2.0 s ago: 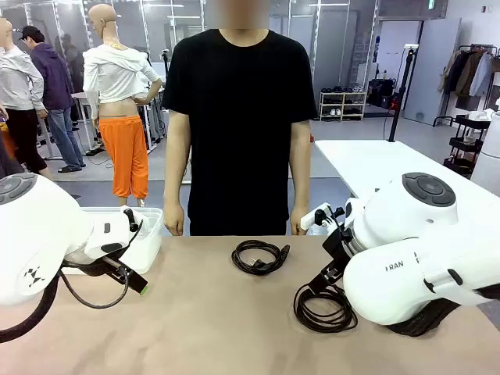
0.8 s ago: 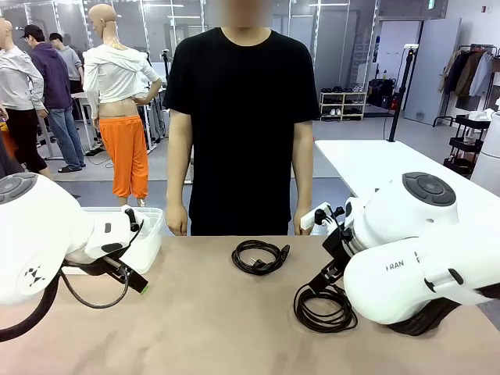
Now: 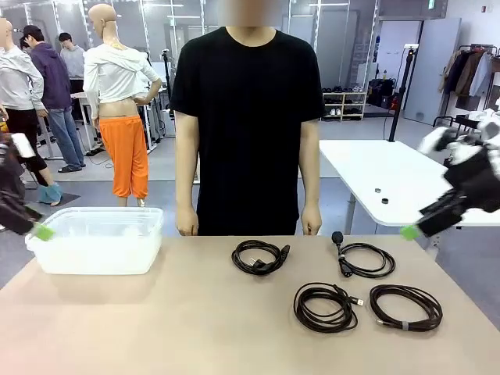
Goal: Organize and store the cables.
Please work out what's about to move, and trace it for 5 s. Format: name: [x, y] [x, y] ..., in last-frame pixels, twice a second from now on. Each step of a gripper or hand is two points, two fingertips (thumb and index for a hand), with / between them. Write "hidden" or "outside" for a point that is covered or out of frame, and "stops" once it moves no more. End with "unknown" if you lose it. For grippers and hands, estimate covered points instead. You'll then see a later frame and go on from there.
thick black coiled power cord: [259, 257] [259, 257] [259, 257] [259, 257] [258, 257] [256, 251] [263, 216] [289, 167] [314, 153] [325, 153] [336, 154]
hand on the left: [195, 234]/[191, 237] [205, 233]/[201, 237] [206, 227]/[202, 230] [194, 229]/[189, 234] [180, 233]/[175, 238] [179, 234]/[173, 239] [225, 207]/[220, 214] [299, 159]/[296, 170] [337, 155]/[335, 165] [354, 173]/[355, 179] [372, 190]/[375, 193]
hand on the right: [305, 233]/[310, 236] [315, 231]/[320, 234] [306, 226]/[309, 230] [285, 236]/[298, 246] [270, 255]/[284, 263] [267, 247]/[280, 253] [274, 210]/[285, 217] [300, 165]/[308, 173] [325, 146]/[331, 153] [332, 146]/[339, 150] [339, 145]/[347, 148]
robot's left gripper: [57, 239]/[48, 221] outside outside stops
robot's right gripper: [415, 217]/[397, 235] [490, 221]/[470, 233] outside/[478, 234] outside/[479, 233] outside/[479, 233] outside/[479, 233] outside/[479, 233] outside/[479, 233] outside/[479, 233] outside/[479, 233] [489, 222]/[466, 232]

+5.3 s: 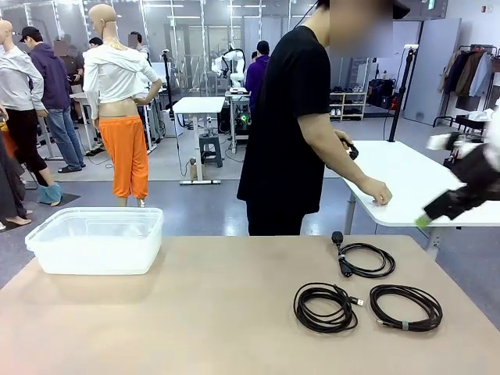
thick black coiled power cord: [342, 154] [346, 154] [351, 150] [354, 142] [355, 142] [356, 141] [359, 141] [362, 146] hidden hidden hidden
thin black coiled power cord: [365, 259] [365, 259] [365, 259] [365, 259] [365, 259] [368, 259] [372, 260] [374, 261] [370, 252] [347, 237] [287, 240]
hand on the left: [383, 201]/[387, 202] [371, 166]/[375, 165] [361, 133]/[367, 133] [359, 125]/[367, 125] [359, 125]/[368, 125] [360, 123]/[369, 125] [360, 123]/[370, 125] [359, 128]/[370, 131] [354, 128]/[363, 130] [350, 127]/[359, 128] [349, 127]/[358, 127]
hand on the right: [344, 145]/[352, 146] [348, 142]/[355, 144] [352, 135]/[360, 138] [352, 127]/[362, 128] [352, 126]/[362, 129] [354, 125]/[363, 127] [355, 125]/[364, 127] [353, 129]/[363, 132] [350, 130]/[358, 132] outside outside
robot's right gripper: [446, 218]/[418, 224] [395, 218]/[362, 216] [372, 240]/[340, 239] [361, 255]/[332, 255] [351, 261]/[336, 261] [346, 262]/[343, 262] [350, 261]/[345, 261] [352, 262]/[347, 261] [350, 257]/[344, 257] [333, 231]/[327, 231] [269, 237]/[262, 237]

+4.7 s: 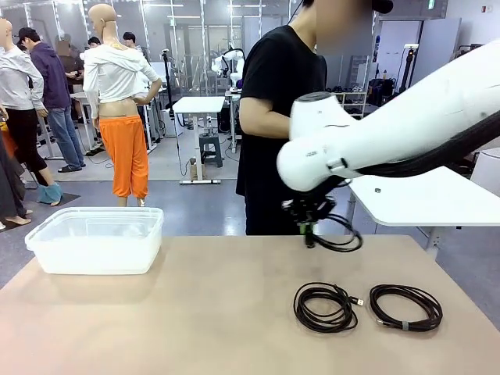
thin black coiled power cord: [333, 230] [274, 251] [248, 274] [248, 280] stops
hand on the left: [349, 127]/[358, 128] [350, 126]/[359, 127] [352, 124]/[361, 124] [356, 121]/[366, 121] [356, 122]/[365, 122] [356, 120]/[366, 120] [360, 117]/[369, 117] [361, 115]/[368, 114] [361, 117]/[367, 117] [362, 125]/[367, 128] [363, 129]/[367, 134]
robot's right gripper: [313, 230]/[306, 231] [246, 245]/[240, 245] [225, 274]/[219, 274] [230, 281]/[214, 280] [235, 270]/[210, 269] [282, 241]/[252, 243] [346, 241]/[320, 245] [419, 246]/[395, 255] [474, 242]/[449, 246] [498, 253]/[477, 255] outside/[478, 256]

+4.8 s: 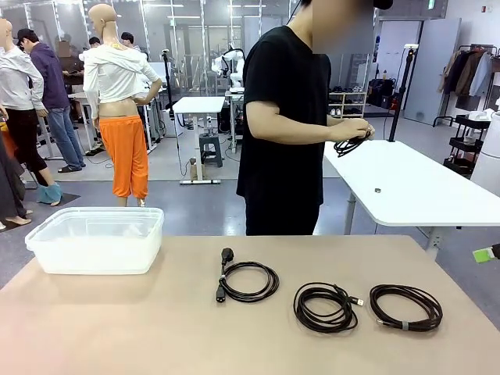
thick black coiled power cord: [352, 143] [347, 149] [342, 152] [332, 155] [320, 178] [310, 187] [320, 195] [348, 237] [355, 257] [355, 261] [355, 262]
hand on the left: [363, 127]/[368, 131] [361, 133]/[365, 138] [356, 140]/[359, 146] [338, 148]/[343, 152] [323, 173]/[321, 182] [304, 188]/[302, 195] [310, 193]/[307, 204] [233, 203]/[230, 211] [214, 215]/[209, 221] [212, 230]/[207, 235] [218, 232]/[212, 237]
hand on the right: [367, 127]/[373, 131] [364, 129]/[370, 137] [359, 132]/[365, 142] [345, 141]/[349, 152] [327, 173]/[334, 178] [316, 185]/[325, 188] [329, 191]/[337, 192] [344, 226]/[351, 225] [342, 238]/[351, 246] [325, 220]/[333, 226] [322, 207]/[328, 211]
robot's left gripper: outside outside [50, 223]/[32, 212] [150, 243]/[121, 229] [185, 269]/[153, 255] [183, 264]/[150, 250] [211, 271]/[176, 265] [235, 276]/[200, 273] [238, 281]/[205, 279] [237, 280]/[207, 279] [232, 279]/[212, 279]

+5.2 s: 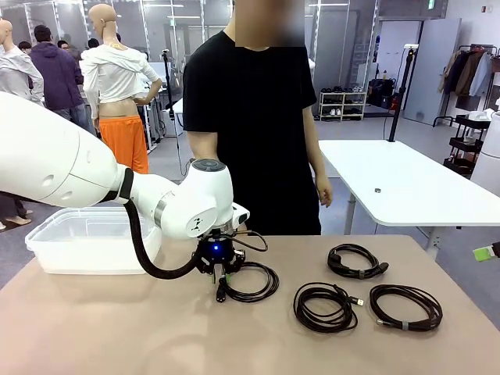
thin black coiled power cord: [248, 280] [244, 272] [225, 252] [187, 239] [148, 226] [145, 223] [108, 213] [94, 232] [95, 241] stops
black coiled USB cable: [326, 308] [326, 308] [326, 308] [326, 308] [326, 308] [326, 308] [326, 308] [326, 308] [326, 308] [319, 304] [307, 291]
hand on the left: [220, 232]/[215, 237] [228, 223]/[224, 229] [234, 218]/[230, 224] [222, 219]/[219, 224] [210, 220]/[207, 224] [195, 224]/[192, 229] [188, 229]/[185, 234] [195, 231]/[191, 236] [201, 231]/[197, 236] [209, 231]/[203, 236] [203, 231]/[198, 236]
hand on the right: [322, 202]/[327, 207] [327, 215]/[330, 222] [321, 219]/[324, 227] [307, 221]/[310, 227] [292, 223]/[295, 228] [277, 229]/[280, 234] [273, 228]/[275, 234] [301, 233]/[310, 240] [322, 286]/[344, 284] [329, 299]/[350, 305] [320, 288]/[339, 300]
robot's left gripper: [223, 281]/[222, 281] [226, 281]/[221, 281] [201, 234]/[194, 234] [134, 216]/[128, 217] [129, 219]/[123, 219] [127, 217]/[122, 218] [94, 205]/[89, 205] [83, 223]/[75, 223] [91, 227]/[66, 225] [90, 218]/[62, 217] [88, 221]/[59, 220]

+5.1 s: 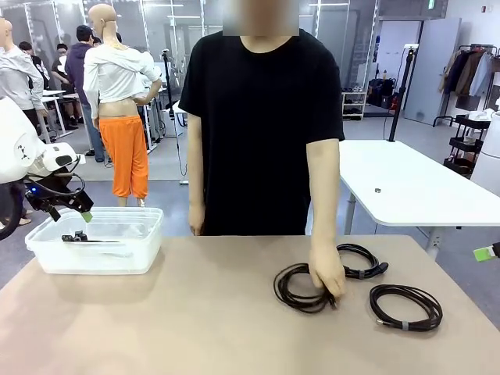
black coiled USB cable: [305, 288] [270, 202] [240, 147] [249, 139] [278, 141] [310, 143] [325, 143] stops
hand on the left: [202, 231]/[197, 236] [204, 214]/[205, 219] [232, 154]/[241, 160] [243, 139]/[247, 150] [281, 140]/[291, 147] [325, 141]/[326, 149] [344, 141]/[343, 148] [347, 141]/[346, 149] [349, 140]/[345, 153] [354, 139]/[347, 158] [354, 138]/[352, 146]
hand on the right: [317, 285]/[336, 298] [280, 213]/[288, 217] [256, 143]/[248, 154] [255, 121]/[249, 130] [283, 125]/[276, 132] [321, 128]/[316, 135] [338, 131]/[347, 135] [344, 134]/[356, 137] [348, 134]/[356, 141] stops
robot's left gripper: [88, 221]/[59, 219] [88, 220]/[59, 218] [89, 205]/[61, 203] [75, 192]/[57, 188] [5, 201]/[2, 187] outside outside outside stops
robot's right gripper: outside/[477, 256] outside/[477, 256] outside/[477, 256] outside/[477, 256] outside/[477, 256] [496, 251]/[473, 255] [441, 222]/[426, 237] [385, 231]/[378, 249] [368, 248]/[366, 268] [368, 248]/[366, 268] [364, 251]/[365, 272]

